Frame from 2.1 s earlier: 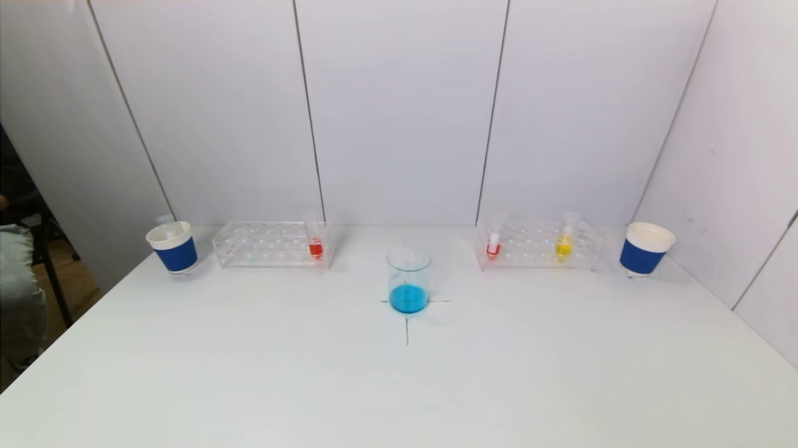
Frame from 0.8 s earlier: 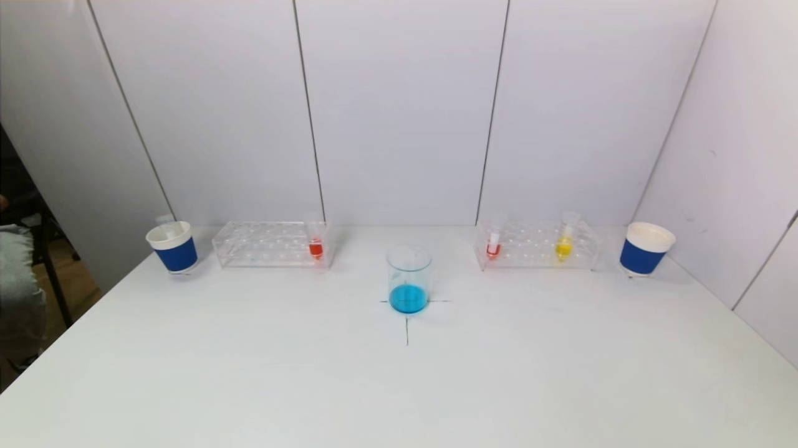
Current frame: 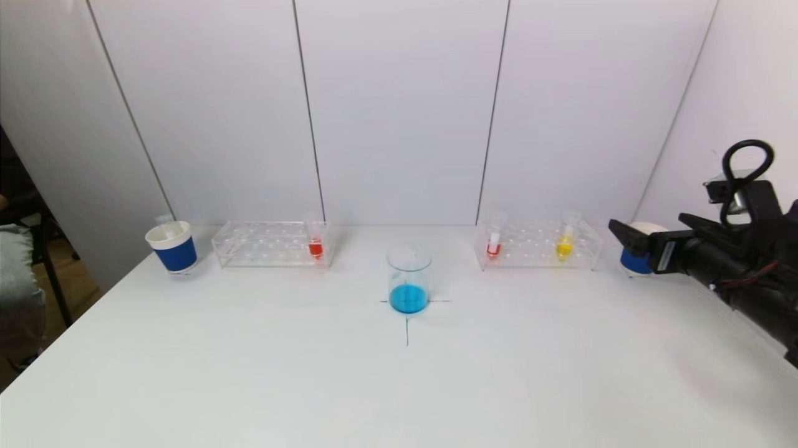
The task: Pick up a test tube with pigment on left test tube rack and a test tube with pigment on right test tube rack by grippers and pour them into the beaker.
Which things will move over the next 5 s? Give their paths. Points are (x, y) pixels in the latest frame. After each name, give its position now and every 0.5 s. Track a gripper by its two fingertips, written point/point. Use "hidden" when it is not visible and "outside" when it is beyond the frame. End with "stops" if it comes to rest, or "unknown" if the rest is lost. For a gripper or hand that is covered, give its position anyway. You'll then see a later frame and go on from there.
robot's right gripper: (619, 217)/(685, 216) (581, 229)/(635, 233) (569, 234)/(619, 237) (566, 231)/(615, 235) (564, 228)/(612, 231) (560, 220)/(607, 223) (553, 218)/(600, 220) (549, 218)/(595, 219) stops

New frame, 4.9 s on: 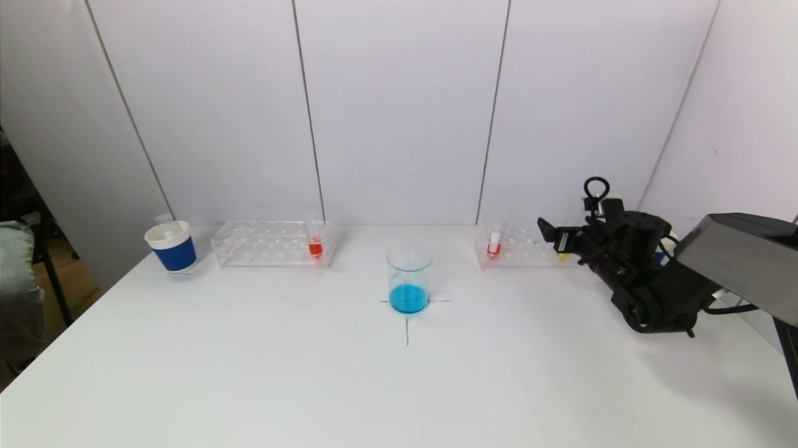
test tube with yellow pigment: (566, 238) (567, 238) (568, 238) (569, 236) (574, 224) (589, 185) (596, 143) (588, 109) (526, 116) (478, 145) (436, 164)
robot's right gripper: (546, 215)/(591, 217) (560, 216)/(580, 217) (563, 216)/(576, 217) (564, 215)/(577, 215) (571, 201)/(584, 201) (584, 160)/(599, 160) (601, 106)/(617, 106) (579, 81)/(595, 81) (510, 93)/(524, 88) (453, 132)/(462, 119) (412, 165)/(417, 149)

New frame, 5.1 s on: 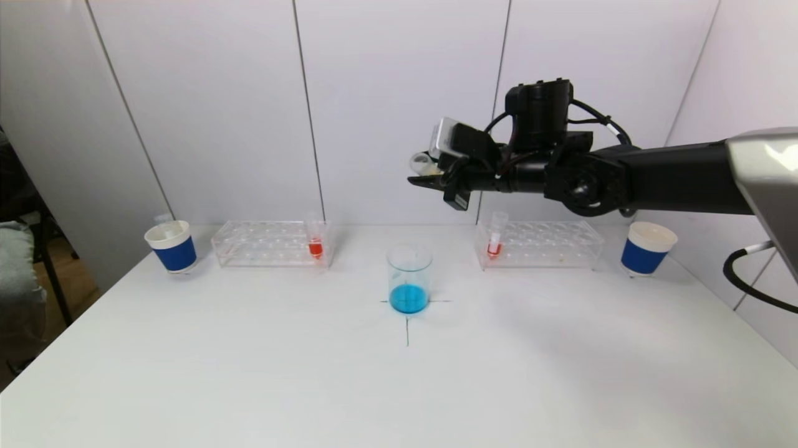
test tube with yellow pigment: (430, 167) (418, 196) (416, 205) (414, 212) (416, 216) (420, 213) (421, 211) (422, 207) (423, 200) stops
robot's right gripper: (410, 169)/(414, 153) (404, 200)/(405, 183) (400, 200)/(401, 183) (399, 213)/(399, 197) (402, 217)/(402, 203) (409, 215)/(408, 201) (410, 213)/(408, 200) (411, 212)/(409, 200) (411, 204)/(408, 192) stops

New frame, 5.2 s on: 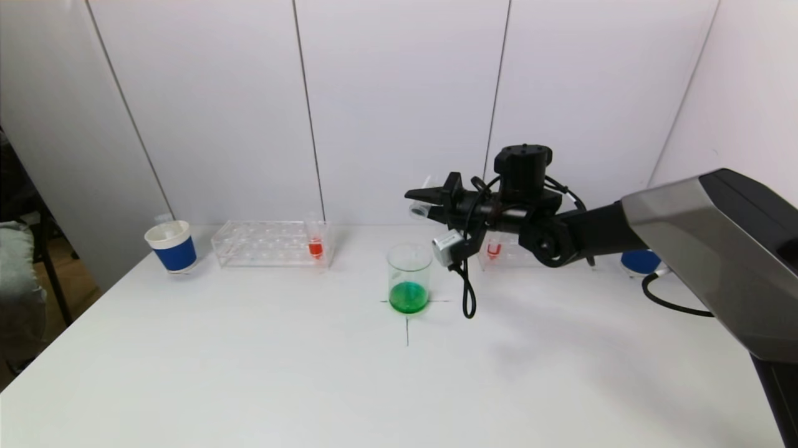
test tube with yellow pigment: (425, 197) (429, 193) (444, 163) (527, 153) (610, 143) (673, 147) (675, 173) (671, 196) (661, 219) (656, 228) (655, 230)
robot's right gripper: (412, 200)/(409, 189) (416, 196)/(415, 181) (430, 163)/(436, 148) (494, 103)/(508, 98) (599, 98)/(614, 97) (667, 122)/(683, 124) (667, 150)/(683, 151) (663, 175)/(678, 177) (655, 196)/(669, 198) (651, 205)/(665, 207) (651, 208)/(665, 210)

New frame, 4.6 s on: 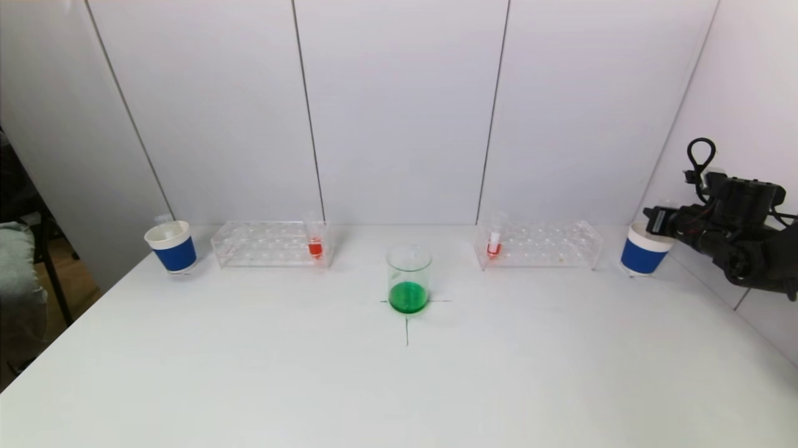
test tube with yellow pigment: (655, 229) (655, 230) (650, 234) (643, 240) stops
robot's right gripper: (651, 206)/(665, 208) (652, 208)/(666, 210) (648, 206)/(672, 209) (636, 203)/(687, 210) (647, 195)/(701, 203) (675, 182)/(741, 189) (718, 238)/(793, 235) outside outside outside outside

